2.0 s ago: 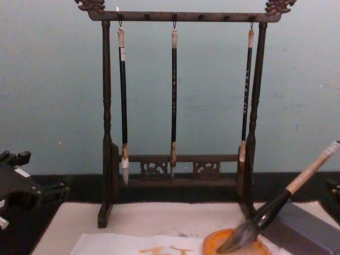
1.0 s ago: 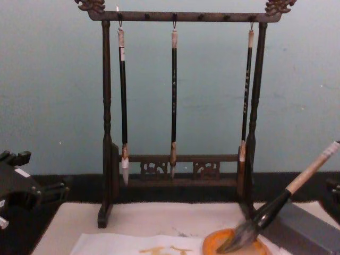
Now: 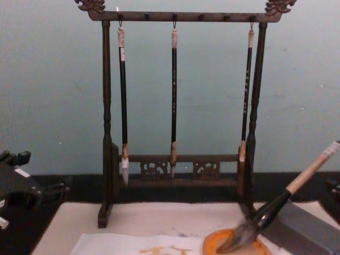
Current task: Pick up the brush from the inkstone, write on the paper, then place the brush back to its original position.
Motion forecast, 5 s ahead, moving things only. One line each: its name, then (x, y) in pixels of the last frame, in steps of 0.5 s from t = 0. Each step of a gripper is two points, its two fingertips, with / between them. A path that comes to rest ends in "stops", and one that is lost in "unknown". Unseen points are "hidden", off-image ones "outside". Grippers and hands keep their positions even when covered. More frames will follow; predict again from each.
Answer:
right gripper: (328, 185)/(339, 175) (328, 185)/(339, 175) (325, 183)/(339, 177) (317, 174)/(337, 176) (307, 160)/(333, 174) (296, 152)/(325, 173) (286, 152)/(313, 173) (284, 152)/(311, 172) (287, 155)/(310, 171) (294, 160)/(304, 165) (295, 161)/(303, 164)

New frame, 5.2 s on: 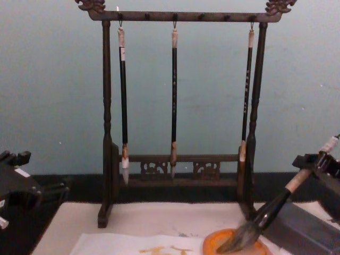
large calligraphy brush with wooden handle: (276, 202) (275, 176) (274, 149) (284, 136) (299, 151) (315, 173) (331, 194) (332, 206) (326, 205) (320, 205) (318, 208)
right gripper: (295, 161)/(303, 164) (291, 129)/(299, 133) (287, 97)/(295, 101) (292, 75)/(300, 79) (303, 86)/(310, 87) (315, 104)/(322, 102) (327, 122)/(333, 118) (322, 138)/(329, 133) (314, 142)/(320, 137) (307, 145)/(313, 139) (304, 150)/(311, 144)

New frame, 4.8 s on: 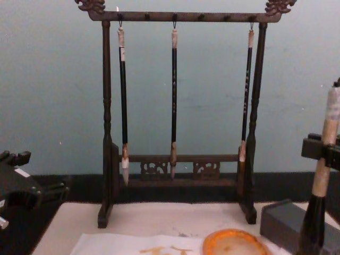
large calligraphy brush with wooden handle: (317, 206) (320, 210) (327, 214) (333, 209) (330, 171) (321, 125) (313, 107) (301, 126) (290, 152) (284, 166) (279, 180)
right gripper: (303, 148)/(310, 142) (306, 153)/(312, 147) (312, 156)/(319, 149) (320, 149)/(326, 142) (326, 106)/(333, 102) (331, 59)/(338, 60) (333, 52)/(338, 55) (322, 79)/(325, 87) (311, 107)/(314, 114) (305, 121)/(309, 129) (299, 136)/(303, 143)

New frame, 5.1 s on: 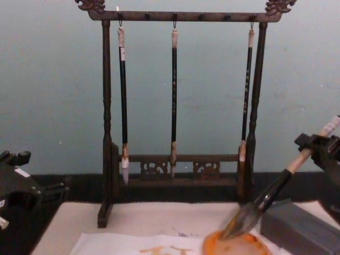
large calligraphy brush with wooden handle: (277, 183) (277, 190) (276, 193) (275, 195) (274, 197) (275, 202) stops
right gripper: (298, 139)/(302, 146) (296, 145)/(300, 153) (295, 149)/(299, 155) (292, 149)/(297, 157) (291, 148)/(297, 159) (287, 140)/(301, 166) (293, 143)/(309, 169) (299, 146)/(316, 173) (304, 149)/(324, 176) (316, 146)/(339, 170) (301, 159)/(333, 170)

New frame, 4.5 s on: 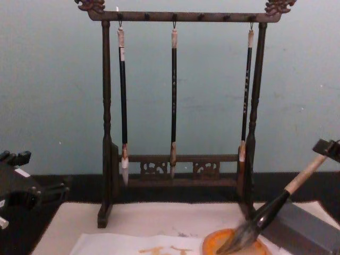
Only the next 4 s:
right gripper: (316, 146)/(339, 170) (301, 159)/(333, 170) (286, 173)/(326, 170) (281, 179)/(324, 171) stops

